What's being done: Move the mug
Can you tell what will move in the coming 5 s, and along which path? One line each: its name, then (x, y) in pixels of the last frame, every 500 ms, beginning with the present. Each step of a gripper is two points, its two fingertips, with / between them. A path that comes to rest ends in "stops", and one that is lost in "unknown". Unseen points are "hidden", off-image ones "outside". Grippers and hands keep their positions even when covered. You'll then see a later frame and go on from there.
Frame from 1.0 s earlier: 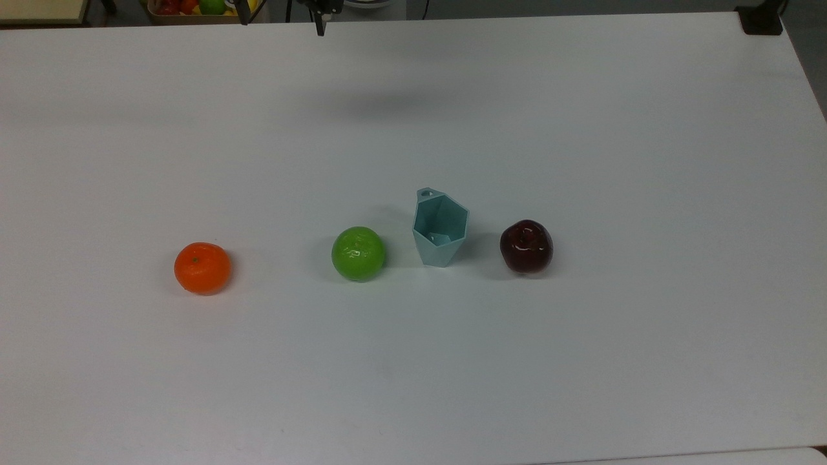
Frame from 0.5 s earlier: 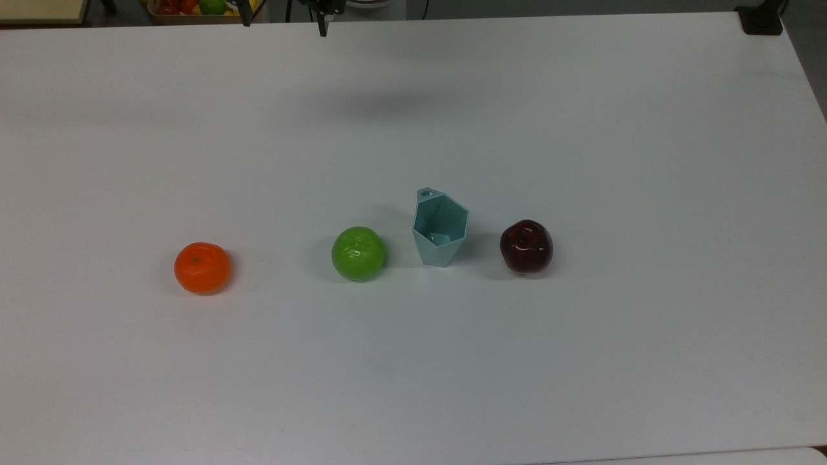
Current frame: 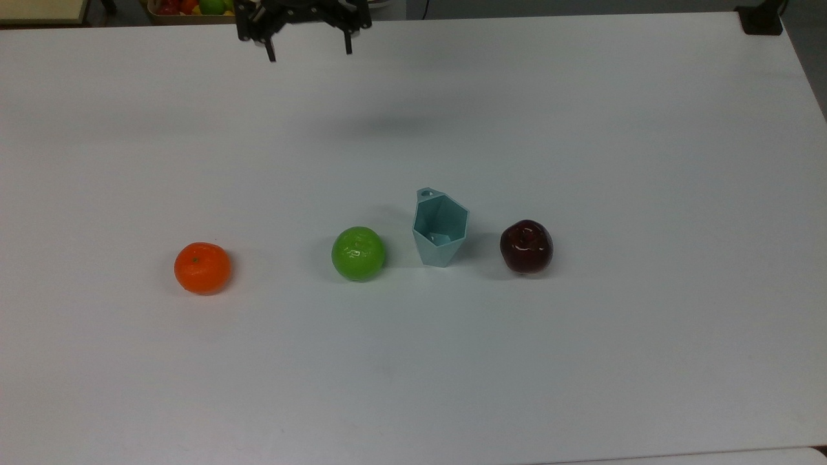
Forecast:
teal hexagonal mug: (441, 229) (441, 229) (441, 229) (441, 229) (441, 229) (444, 231) (441, 231) (383, 171) (331, 135) (325, 148) (331, 161)
black two-finger gripper: (273, 61)/(349, 54) (339, 145)/(407, 129) (377, 185)/(439, 165) (393, 198)/(445, 179) (406, 207)/(446, 187) (417, 206)/(437, 194) (415, 204)/(433, 193) (364, 132)/(387, 127) (318, 96)/(343, 94) (317, 114)/(338, 115) (324, 130)/(345, 131)

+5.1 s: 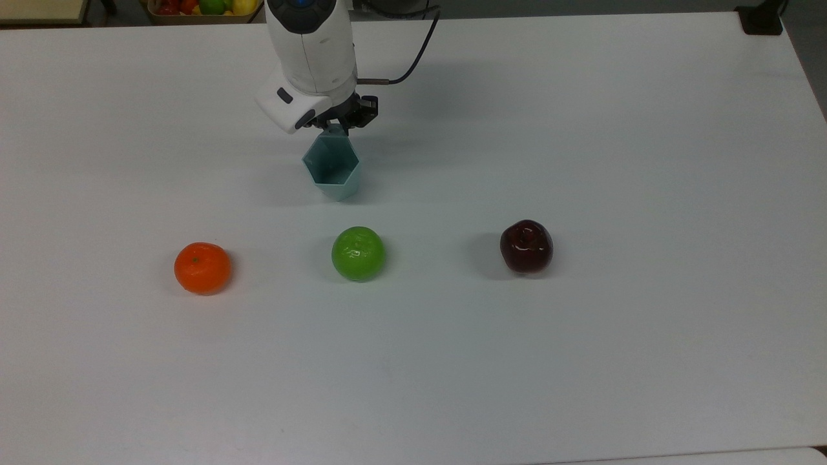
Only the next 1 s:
black two-finger gripper: (326, 132)/(346, 133) (321, 134)/(364, 134) (284, 90)/(351, 94)

